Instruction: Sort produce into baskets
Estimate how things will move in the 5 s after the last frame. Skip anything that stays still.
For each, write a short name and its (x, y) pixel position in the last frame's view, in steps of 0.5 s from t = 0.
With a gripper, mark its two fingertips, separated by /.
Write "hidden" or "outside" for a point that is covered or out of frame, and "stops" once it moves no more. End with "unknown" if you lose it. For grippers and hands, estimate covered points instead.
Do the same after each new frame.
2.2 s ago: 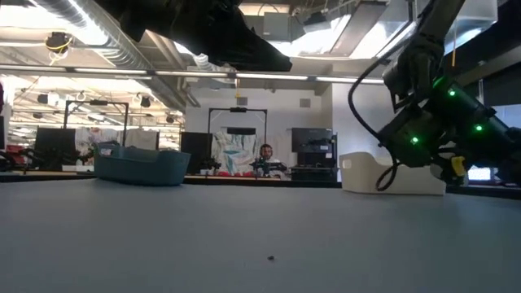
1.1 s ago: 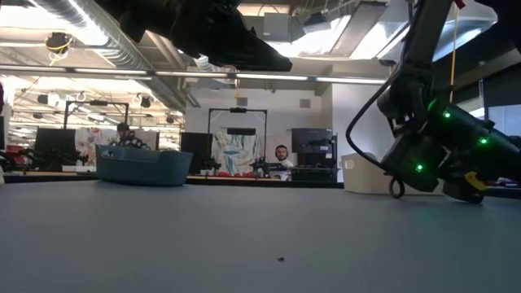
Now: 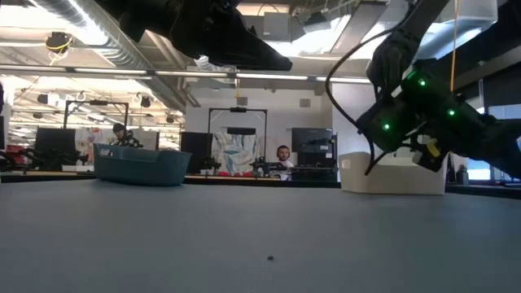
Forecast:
robot's left gripper: (291, 66)/(286, 64) (291, 66)/(286, 63) (291, 69)/(287, 66) (290, 69)/(286, 67) (287, 75)/(283, 72) (286, 77)/(282, 74) (286, 78)/(282, 75) (286, 77)/(282, 74) (291, 73)/(290, 70) (290, 81)/(291, 80) (289, 86)/(291, 83)
robot's right gripper: outside outside outside outside outside outside outside (516, 172)/(514, 171) (439, 129)/(440, 129) (376, 135)/(377, 135) (377, 157)/(381, 156)

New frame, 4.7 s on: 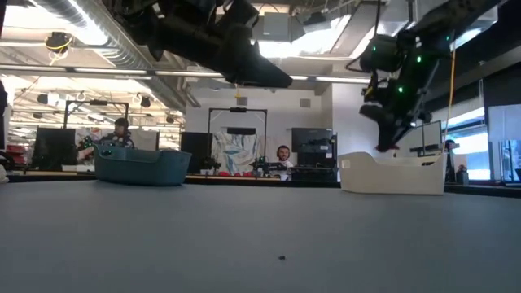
white vegetable: (2, 174) (2, 174) (2, 174) hidden hidden hidden hidden (116, 160) (220, 110) (270, 44) (273, 41)
round reddish produce piece: hidden hidden hidden hidden hidden (11, 186) (11, 186) (3, 181) stops
robot's left gripper: (289, 84)/(291, 82) (281, 95)/(283, 91) (179, 110)/(172, 103) (83, 147)/(72, 148) (24, 167)/(2, 172) (3, 182)/outside outside (79, 177)/(75, 177) (220, 117)/(217, 117) (273, 55)/(272, 52) (276, 48)/(276, 45)
robot's right gripper: (380, 150)/(381, 150) (375, 159)/(384, 158) (355, 121)/(363, 126) (327, 84)/(331, 96) (315, 101)/(321, 113) (316, 105)/(321, 117) (316, 105)/(321, 117) (311, 99)/(317, 112) (296, 76)/(301, 92) (274, 35)/(276, 55) (265, 32)/(266, 50)

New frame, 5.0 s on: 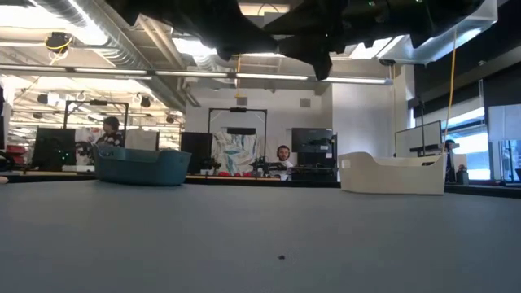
white vegetable: (273, 41) (273, 43) (273, 44) (283, 42) (296, 40) hidden hidden hidden hidden hidden hidden
robot's left gripper: (276, 48)/(276, 45) (274, 53)/(274, 51) (273, 56)/(273, 54) (275, 55)/(276, 48) (240, 74)/(236, 67) (240, 79)/(236, 73) (240, 79)/(235, 74) (239, 80)/(235, 74) (231, 87)/(227, 81) (118, 138)/(114, 136) (22, 163)/(11, 168)
robot's right gripper: (265, 32)/(266, 50) (266, 40)/(266, 48) (266, 44)/(267, 48) (268, 49)/(268, 50) (287, 46)/(287, 46) (397, 10)/(397, 11) outside outside outside (378, 50)/(379, 70) (340, 91)/(350, 97)

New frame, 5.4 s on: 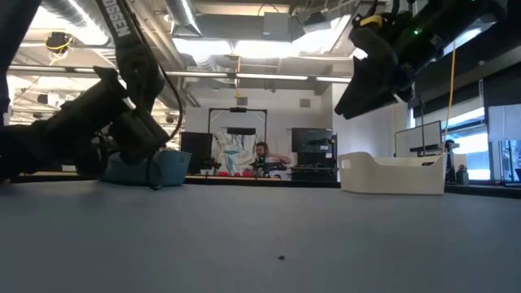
round reddish produce piece: (2, 180) (35, 171) (68, 162) (181, 137) (260, 69) (269, 61) (268, 62) (292, 50) hidden hidden hidden
robot's left gripper: (8, 174)/outside outside (41, 168)/(40, 169) (185, 131)/(185, 131) (261, 59)/(261, 58) (269, 50)/(269, 49) (270, 50)/(270, 49) (259, 65)/(258, 57) (250, 77)/(247, 69) stops
robot's right gripper: (336, 112)/(345, 117) (337, 116)/(345, 121) (337, 117)/(346, 123) (317, 99)/(328, 114) (272, 80)/(282, 93) (262, 53)/(270, 63) (264, 57)/(264, 58) (273, 49)/(274, 50) outside/(416, 2) outside outside

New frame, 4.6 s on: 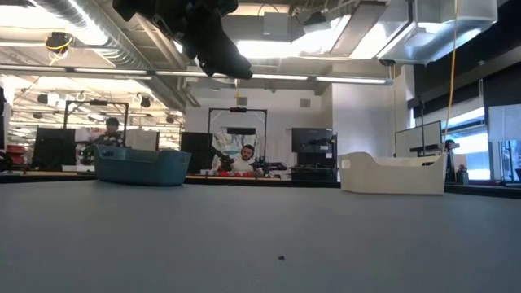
robot's left gripper: (251, 76)/(248, 68) (248, 80)/(245, 72) (158, 122)/(148, 113) (5, 121)/outside outside outside outside (12, 157)/(8, 156) outside outside (22, 187)/(19, 187)
robot's right gripper: outside outside outside (394, 62)/(390, 77) (367, 85)/(368, 97) (365, 86)/(365, 98) (362, 86)/(362, 96) (351, 91)/(353, 97) (361, 115)/(359, 118) (366, 118)/(363, 121) (360, 116)/(359, 119)

